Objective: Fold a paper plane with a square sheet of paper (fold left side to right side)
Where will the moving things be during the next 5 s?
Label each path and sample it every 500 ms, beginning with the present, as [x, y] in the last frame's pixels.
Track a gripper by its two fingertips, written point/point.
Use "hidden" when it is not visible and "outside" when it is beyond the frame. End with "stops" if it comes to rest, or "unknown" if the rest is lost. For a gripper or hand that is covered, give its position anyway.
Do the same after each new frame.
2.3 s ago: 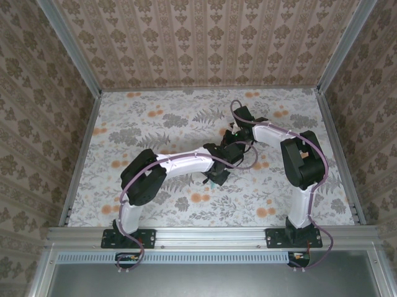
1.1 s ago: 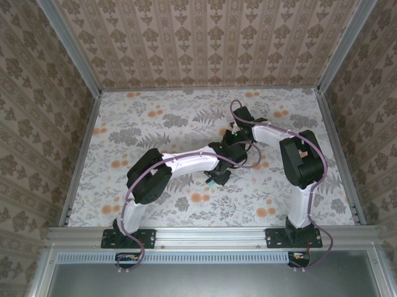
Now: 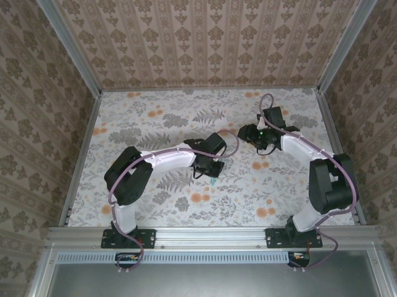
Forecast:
robot's left gripper: [218, 171]/[218, 171] [218, 171]/[218, 171] [218, 168]/[218, 168] [217, 170]/[217, 170] [216, 170]/[217, 170] [214, 171]/[218, 168] [203, 162]/[208, 157] [207, 160]/[210, 158] [210, 155]/[210, 155] stops
robot's right gripper: [238, 135]/[246, 140] [228, 152]/[236, 156] [218, 155]/[225, 157] [214, 155]/[221, 158] [214, 156]/[220, 159] [214, 157]/[220, 159] [214, 157]/[220, 159] [214, 157]/[220, 159] [214, 157]/[220, 159] [218, 145]/[227, 150] [215, 141]/[224, 147]

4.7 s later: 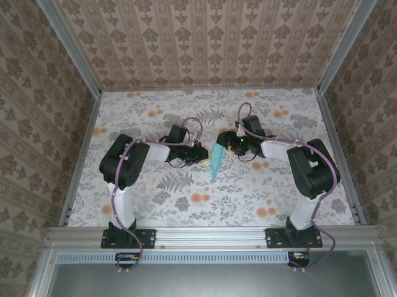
robot's left gripper: [212, 156]/[212, 156] [212, 156]/[212, 156] [213, 155]/[213, 155] [214, 155]/[215, 155] [215, 157]/[215, 157] [215, 157]/[215, 157] [215, 157]/[215, 157] [215, 157]/[215, 157] [214, 157]/[215, 157] [206, 154]/[208, 153] [220, 164]/[222, 163]
robot's right gripper: [216, 141]/[225, 146] [215, 143]/[225, 148] [215, 144]/[224, 150] [214, 145]/[224, 150] [214, 145]/[224, 150] [216, 139]/[225, 143] [212, 147]/[221, 150] [214, 149]/[223, 153] stops

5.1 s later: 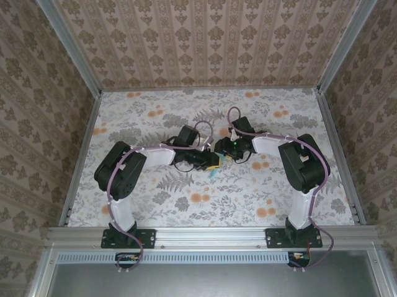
robot's left gripper: [220, 164]/[223, 163] [218, 170]/[220, 169] [215, 172]/[218, 171] [215, 168]/[217, 167] [223, 169]/[226, 169] [218, 170]/[222, 170] [217, 170]/[221, 170] [217, 170]/[220, 170] stops
robot's right gripper: [215, 151]/[224, 154] [215, 151]/[224, 154] [215, 151]/[224, 154] [215, 151]/[224, 154] [215, 151]/[224, 154] [215, 151]/[224, 154] [215, 151]/[224, 154] [216, 151]/[224, 154] [216, 151]/[224, 154] [217, 150]/[225, 153] [225, 147]/[228, 149]

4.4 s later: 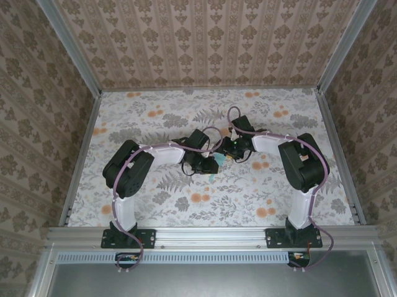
robot's right gripper: [216, 151]/[224, 154] [226, 147]/[229, 149] [220, 157]/[221, 158] [220, 160]/[222, 161] [222, 159]/[224, 159] [225, 155]/[227, 156] [231, 147]/[233, 148] [237, 139]/[238, 140] [227, 152]/[229, 153] [219, 163]/[220, 163] [220, 166]/[220, 166]

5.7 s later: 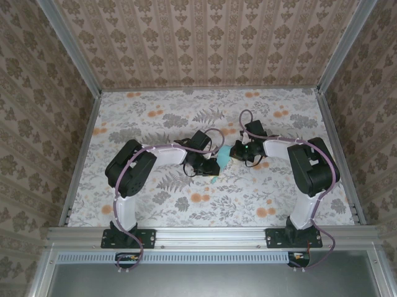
robot's left gripper: [218, 174]/[220, 174] [218, 174]/[220, 174] [217, 174]/[220, 174] [219, 176]/[221, 176] [217, 179]/[220, 179] [216, 179]/[219, 179] [216, 180]/[219, 179] [210, 184]/[212, 183] [219, 172]/[222, 171] [218, 177]/[220, 176] [218, 177]/[220, 176]
robot's right gripper: [230, 154]/[231, 155] [221, 153]/[222, 153] [221, 158]/[222, 158] [221, 158]/[222, 158] [221, 158]/[222, 158] [221, 158]/[222, 158] [221, 158]/[222, 158] [221, 158]/[222, 159] [221, 158]/[222, 158] [224, 156]/[225, 156] [225, 158]/[226, 158]

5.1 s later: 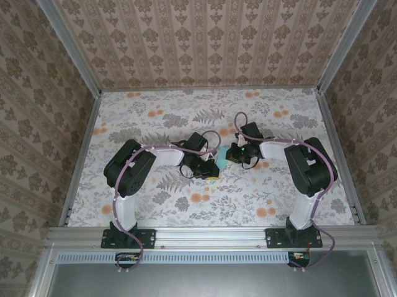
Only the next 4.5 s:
turquoise folded paper: [221, 160] [222, 159] [223, 158] [224, 158] [224, 158] [223, 158] [218, 161] [210, 165] [214, 165] [219, 166]
robot's left gripper: [218, 177]/[220, 176] [218, 177]/[221, 176] [219, 176]/[221, 176] [214, 159]/[221, 158] [184, 147]/[192, 144] [177, 147]/[186, 144] [175, 148]/[184, 145] [168, 146]/[178, 142] [168, 147]/[178, 143] [161, 143]/[175, 138]
robot's right gripper: [226, 157]/[226, 157] [231, 151]/[231, 151] [238, 144]/[238, 144] [243, 133]/[249, 136] [215, 157]/[229, 160] [218, 160]/[226, 161] [224, 159]/[224, 159] [217, 164]/[217, 164] [227, 166]/[233, 167] [214, 175]/[226, 174]

